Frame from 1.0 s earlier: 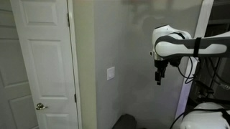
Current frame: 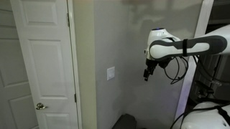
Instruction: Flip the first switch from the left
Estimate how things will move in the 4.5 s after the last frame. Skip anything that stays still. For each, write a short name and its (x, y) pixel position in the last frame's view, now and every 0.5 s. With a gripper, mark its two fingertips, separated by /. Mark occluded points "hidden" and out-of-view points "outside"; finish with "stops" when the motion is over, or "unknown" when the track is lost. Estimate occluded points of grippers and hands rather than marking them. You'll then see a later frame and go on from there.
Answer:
black robot gripper: (146, 81)/(145, 78) (137, 80)/(136, 77) (128, 80)/(127, 77) (122, 80)/(121, 77) (117, 79)/(115, 75) (113, 79)/(111, 76) (115, 80)/(113, 77) (116, 80)/(114, 78) (121, 82)/(117, 79) (123, 82)/(119, 79)

